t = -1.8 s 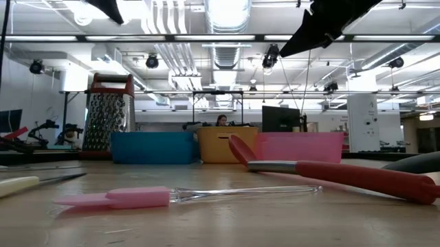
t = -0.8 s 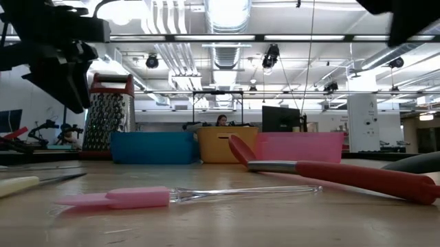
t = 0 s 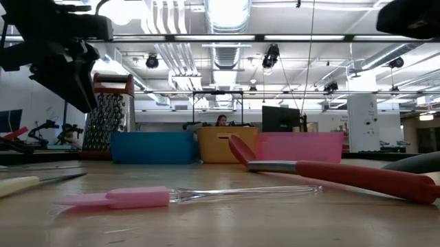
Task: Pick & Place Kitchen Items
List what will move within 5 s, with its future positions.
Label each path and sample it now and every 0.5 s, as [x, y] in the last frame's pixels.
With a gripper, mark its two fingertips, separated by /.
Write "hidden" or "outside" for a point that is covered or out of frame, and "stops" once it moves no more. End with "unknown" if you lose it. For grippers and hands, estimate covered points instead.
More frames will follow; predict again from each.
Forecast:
yellow brush with clear handle: [436, 179] [436, 179] [436, 179] [436, 179] [414, 132] [392, 85] [361, 47] [294, 46] [238, 50] [227, 81] [220, 110]
black serving spoon: [425, 164] [425, 164] [425, 164] [425, 164] [428, 163] [432, 163] stops
robot's left gripper: [95, 105]/[88, 109] [88, 115]/[81, 121] [86, 121]/[77, 128] [86, 121]/[78, 128] [87, 121]/[79, 128] [87, 121]/[79, 128] [93, 120]/[86, 126] [117, 105]/[115, 111] [133, 94]/[132, 100] [163, 73]/[166, 76] [165, 81]/[168, 84]
robot's right gripper: outside outside outside outside outside outside [337, 35]/[337, 35] [268, 15]/[268, 15] [232, 37]/[232, 37] [225, 72]/[225, 72] [216, 105]/[216, 105]

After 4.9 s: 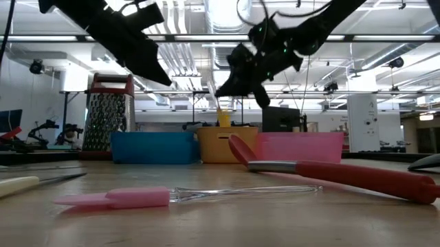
yellow brush with clear handle: [219, 107] [225, 122] [229, 132] hidden hidden hidden hidden hidden hidden hidden hidden
robot's left gripper: [166, 79]/[169, 83] [165, 82]/[168, 85] [165, 82]/[168, 85] [165, 85]/[168, 87] [165, 85]/[168, 87] [164, 87]/[166, 90] [163, 88]/[165, 91] [162, 90]/[164, 93] [159, 93]/[161, 96] [154, 97]/[156, 100] [147, 108]/[147, 112]
robot's right gripper: [215, 95]/[215, 95] [220, 118]/[220, 118] [227, 124]/[227, 124] [230, 128]/[230, 128] [234, 133]/[233, 132] [232, 126]/[228, 120] [237, 94]/[233, 92] [275, 72]/[274, 75] [315, 47]/[314, 50] [398, 39]/[394, 43] outside

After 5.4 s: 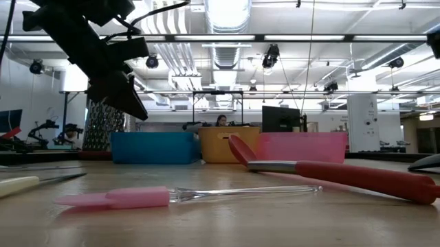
black serving spoon: [434, 163] [431, 161] [426, 158] [404, 105] [385, 79] [351, 62] [301, 37] [275, 26] [266, 31] [259, 27] [252, 24]
robot's left gripper: [145, 112]/[145, 117] [144, 112]/[145, 117] [145, 112]/[145, 116] [152, 107]/[153, 111] [183, 76]/[184, 78] [198, 51]/[198, 50] [207, 23]/[201, 16] [236, 27]/[232, 21] [267, 22]/[266, 17] [271, 7]/outside [271, 6]/[270, 3]
robot's right gripper: outside outside outside [374, 66]/[374, 69] [340, 18]/[341, 19] outside outside outside outside stops

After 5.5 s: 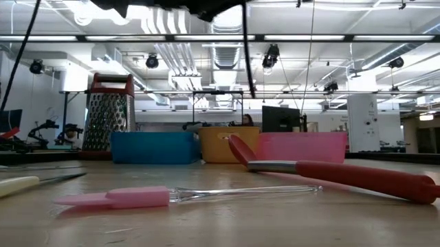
black serving spoon: [245, 21] [210, 21] [184, 31] [189, 77] [181, 101] [178, 117] [175, 128] [171, 130] stops
robot's left gripper: outside outside [189, 35]/[191, 34] [183, 88]/[185, 87] [177, 105]/[180, 104] [172, 123]/[174, 122] [169, 133]/[172, 131] [163, 131]/[172, 127] [151, 106]/[163, 100] [144, 82]/[151, 77] [120, 44]/[115, 34]
robot's right gripper: outside [263, 16]/[273, 18] [266, 22]/[275, 22] [266, 25]/[276, 25] [266, 25]/[276, 25] [267, 25]/[276, 25] [266, 27]/[276, 26] stops

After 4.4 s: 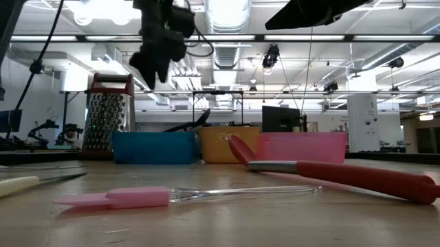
knife with grey handle: [17, 168] [17, 168] [17, 168] [17, 168] [17, 168] [17, 168] [25, 169] [43, 141] [168, 54] [213, 14] [217, 9]
robot's left gripper: [150, 88]/[160, 82] [128, 51]/[126, 43] [42, 48]/[17, 38] outside outside outside outside [20, 141]/[16, 142] [144, 78]/[145, 79] [213, 24]/[214, 24] [218, 12]/[218, 11]
robot's right gripper: [267, 28]/[276, 27] [266, 30]/[277, 28] [267, 30]/[277, 29] [267, 30]/[277, 29] [267, 33]/[278, 32] [268, 34]/[278, 33] [269, 34]/[277, 33] [269, 34]/[277, 33] [270, 35]/[276, 34] [269, 31]/[273, 31] [252, 1]/[255, 6]

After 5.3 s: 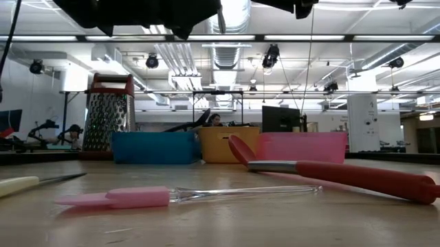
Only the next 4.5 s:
knife with grey handle: [219, 5] [257, 9] [260, 10] [265, 28] [275, 70] [285, 110] [289, 132] hidden hidden hidden
robot's left gripper: [220, 9]/[220, 7] [258, 16]/[257, 14] [256, 27]/[255, 24] [187, 53]/[192, 53] [163, 63]/[169, 63] [158, 69]/[164, 69] stops
robot's right gripper: outside outside outside [258, 32]/[259, 32] [276, 81]/[276, 81] [282, 114]/[283, 114] [290, 139]/[291, 139] [302, 148]/[302, 148] [303, 159]/[304, 159] [301, 148]/[308, 149]

